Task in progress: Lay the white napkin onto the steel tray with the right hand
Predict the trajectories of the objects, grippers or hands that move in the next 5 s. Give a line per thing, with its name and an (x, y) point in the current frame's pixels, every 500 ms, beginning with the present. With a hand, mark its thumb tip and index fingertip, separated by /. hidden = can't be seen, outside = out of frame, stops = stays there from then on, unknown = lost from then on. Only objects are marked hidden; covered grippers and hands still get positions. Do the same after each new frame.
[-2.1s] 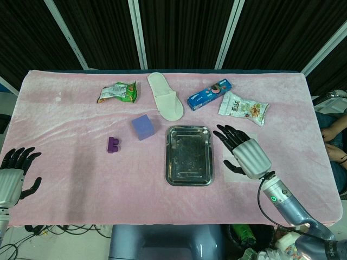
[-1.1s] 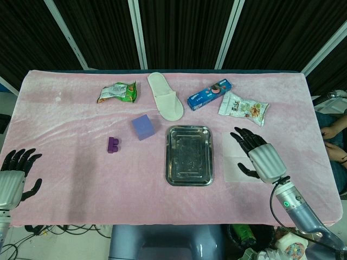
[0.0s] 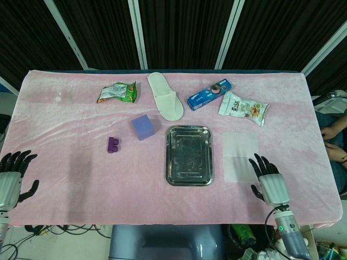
white napkin: (242, 157) (242, 157) (242, 157) (242, 157) (242, 157) (242, 157) (242, 157) (242, 157) (241, 157) (239, 154) (235, 148)
right robot hand: (252, 185)/(249, 159) (253, 185)/(248, 159) (254, 184)/(249, 159) (253, 183)/(249, 158) (252, 182)/(249, 163) (251, 182)/(249, 172) (251, 182)/(250, 175) (250, 181)/(250, 178) (248, 180)/(249, 179) (245, 177)/(246, 176) (243, 166)/(243, 165)

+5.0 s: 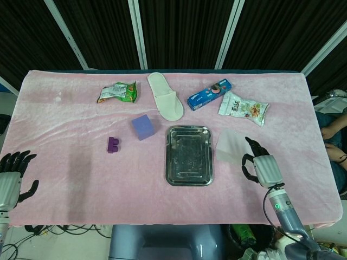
white napkin: (235, 148) (215, 157) (197, 162) (194, 159) (191, 157) (191, 155) stops
right robot hand: (243, 166)/(243, 165) (223, 174)/(223, 173) (211, 177)/(212, 176) (207, 176)/(208, 175) (201, 177)/(202, 176) (200, 175)/(200, 174) (199, 176)/(199, 175) (197, 178)/(197, 176) (197, 178)/(198, 177) (197, 178)/(196, 176) (197, 180)/(194, 171)

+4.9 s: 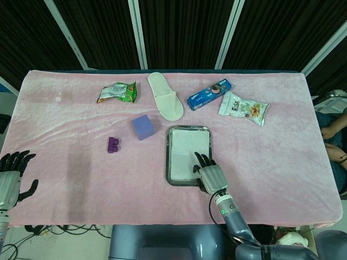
right robot hand: (197, 179)/(194, 172) (198, 184)/(191, 167) (195, 165)/(189, 147) (187, 161)/(181, 142) (187, 162)/(181, 146) (187, 164)/(181, 149) (187, 165)/(181, 152) (186, 165)/(180, 152) (185, 165)/(179, 152) (186, 164)/(179, 151) (191, 159)/(185, 145)

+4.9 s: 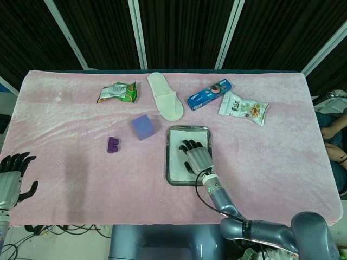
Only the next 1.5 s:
right robot hand: (185, 162)/(179, 148) (214, 149)/(209, 129) (260, 175)/(260, 152) (288, 191)/(291, 166)

